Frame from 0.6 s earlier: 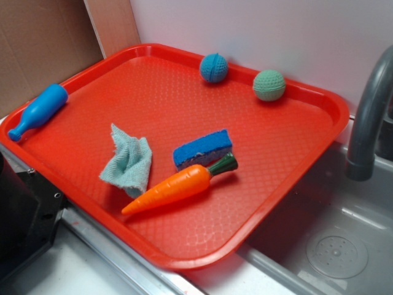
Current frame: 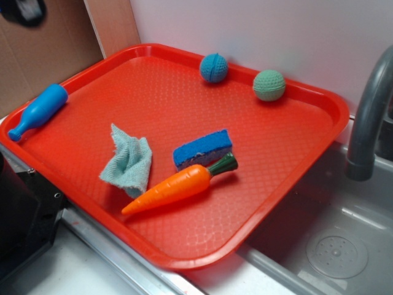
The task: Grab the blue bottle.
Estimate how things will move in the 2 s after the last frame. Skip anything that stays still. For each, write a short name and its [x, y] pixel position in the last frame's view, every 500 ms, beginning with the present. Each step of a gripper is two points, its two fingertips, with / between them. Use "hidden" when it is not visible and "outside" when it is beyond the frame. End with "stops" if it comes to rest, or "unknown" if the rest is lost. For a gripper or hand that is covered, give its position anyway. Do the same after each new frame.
blue plastic bottle: [41, 111] [41, 111] [41, 111] [41, 111] [54, 122]
robot's right gripper: outside/[28, 20] [29, 90]/[66, 93] [13, 86]/[48, 86] [27, 102]/[60, 107] [62, 116]/[87, 122]

